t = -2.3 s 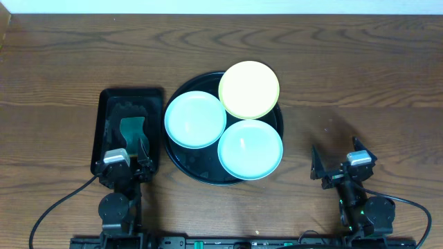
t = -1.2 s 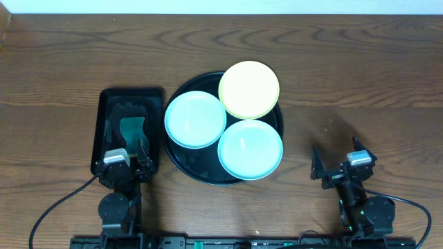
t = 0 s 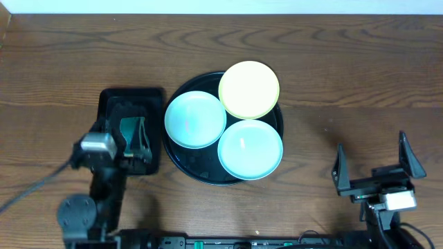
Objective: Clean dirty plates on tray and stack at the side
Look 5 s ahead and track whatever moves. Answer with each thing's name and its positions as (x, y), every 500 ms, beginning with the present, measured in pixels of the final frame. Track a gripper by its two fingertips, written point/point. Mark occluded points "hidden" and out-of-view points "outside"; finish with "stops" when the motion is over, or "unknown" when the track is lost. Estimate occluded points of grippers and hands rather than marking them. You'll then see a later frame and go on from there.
robot's left gripper: (104, 115)/(140, 118) (107, 80)/(142, 83) (120, 80)/(151, 80) (119, 79)/(156, 79) (115, 79)/(153, 79) (87, 85)/(126, 77) (75, 102)/(109, 90) (80, 106)/(114, 95) (94, 112)/(123, 103) (116, 135)/(138, 128) (126, 139)/(143, 135)
robot's right gripper: (340, 143)/(397, 130) (311, 96)/(354, 67) (298, 78)/(330, 55) (267, 77)/(290, 60) (220, 88)/(251, 83) (204, 103)/(225, 99) (218, 117)/(227, 116) (222, 119)/(227, 119) (224, 117)/(224, 117) stops

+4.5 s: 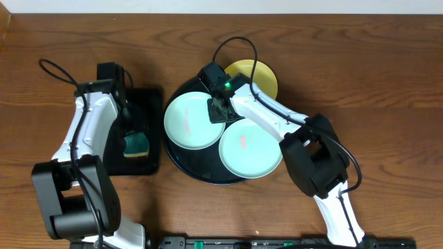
green and yellow sponge: (134, 137) (135, 137) (137, 135) (146, 124) (154, 113) (164, 106) (183, 119) (186, 121) (186, 111) (186, 117) (190, 124)
robot's left gripper: (116, 135)/(138, 128) (126, 139)/(143, 135) (130, 137)/(141, 134) (134, 135)/(136, 135) (125, 101)/(126, 101) (164, 103)/(165, 103) (183, 115)/(185, 115) (185, 118)/(187, 117) (185, 104)/(187, 104) (185, 119)/(186, 119) (188, 121)/(190, 120)

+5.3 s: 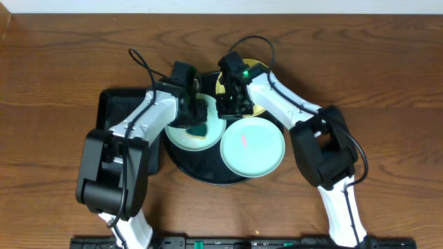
green and yellow sponge: (196, 124) (189, 122) (187, 125) (186, 122) (187, 129) (196, 122) (152, 89) (137, 94) (122, 98) (113, 101) (113, 101)
mint green plate: (196, 122) (194, 122) (196, 124) (194, 124) (195, 129) (194, 127) (194, 127) (197, 120) (200, 113) (203, 102) (206, 86)
yellow plate: (246, 88) (245, 89) (243, 86) (243, 87) (237, 84) stops
robot's left gripper: (200, 119)/(202, 119) (182, 119)/(184, 119) (191, 125)/(192, 125) (192, 114)/(194, 114) (188, 127)/(190, 127) (196, 120)/(197, 120) (148, 86)/(149, 85) (109, 96)/(111, 95) stops
robot's right gripper: (224, 118)/(224, 118) (223, 118)/(223, 118) (224, 119)/(224, 119) (224, 119)/(224, 119) (222, 119)/(222, 119) (223, 120)/(223, 120) (222, 121)/(225, 121) (223, 121)/(223, 121) (223, 98)/(223, 98) (217, 91)/(217, 91) (222, 79)/(222, 79)

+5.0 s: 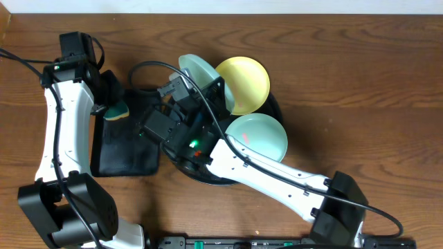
green and yellow sponge: (113, 101) (113, 101) (113, 101) (113, 101) (113, 101) (113, 101) (113, 101) (113, 101) (113, 101) (118, 102) (144, 111)
mint green plate: (206, 85) (204, 105) (255, 97) (325, 78) (331, 101) (320, 118) stops
mint green plate: (255, 143) (255, 143) (255, 143) (255, 143) (255, 143) (255, 143) (255, 143) (255, 143) (245, 143) (223, 140) (214, 139)
robot's left gripper: (108, 97)/(110, 96) (108, 97)/(110, 96) (108, 97)/(110, 96) (108, 97)/(110, 96) (108, 97)/(110, 96) (108, 97)/(110, 96) (108, 97)/(110, 96) (108, 97)/(110, 96) (108, 97)/(110, 96) (109, 99)/(110, 98) (143, 97)/(145, 97)
robot's right gripper: (221, 79)/(221, 79) (222, 94)/(222, 94) (263, 69)/(263, 69) (374, 73)/(374, 73) (359, 113)/(359, 113) (347, 125)/(353, 129) (323, 104)/(335, 108) (279, 129)/(290, 128) (280, 135)/(280, 135) (248, 132)/(248, 132) (244, 140)/(244, 140)

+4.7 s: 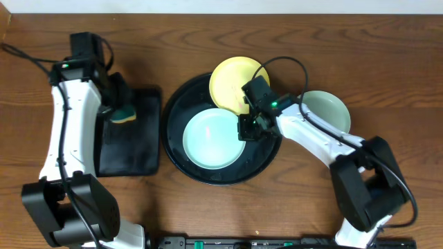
green and yellow sponge: (121, 104) (163, 118) (190, 134) (203, 142) (207, 140) (209, 142) (204, 142) (204, 144) (206, 136) stops
robot's left gripper: (116, 99)/(118, 99) (166, 107)/(168, 106) (197, 134)/(198, 134) (201, 137)/(202, 137) (208, 136)/(209, 136) (202, 138)/(204, 138) (202, 139)/(203, 139) (209, 140)/(211, 140) (204, 131)/(205, 131) (215, 146)/(216, 147) (209, 130)/(210, 130)

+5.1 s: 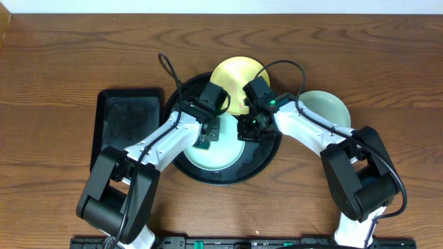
green and yellow sponge: (204, 136) (210, 152) (209, 138) (216, 146) (213, 140) (185, 119) (146, 104) (139, 104) stops
mint green plate: (213, 140) (215, 142) (213, 139) (213, 140) (214, 140) (213, 139) (215, 138) (220, 129) (220, 125) stops
robot's left gripper: (201, 131)/(202, 131) (215, 151)/(217, 151) (210, 133)/(211, 134) (208, 145)/(209, 146) (213, 135)/(214, 135) (183, 111)/(185, 111) (138, 98)/(139, 97) stops
robot's right gripper: (243, 139)/(243, 139) (243, 138)/(243, 138) (243, 139)/(243, 139) (243, 138)/(243, 138) (243, 139)/(243, 139) (243, 139)/(243, 139) (244, 132)/(244, 132) (248, 114)/(248, 114) (243, 94)/(243, 94) (250, 91)/(250, 91) (242, 113)/(242, 113)

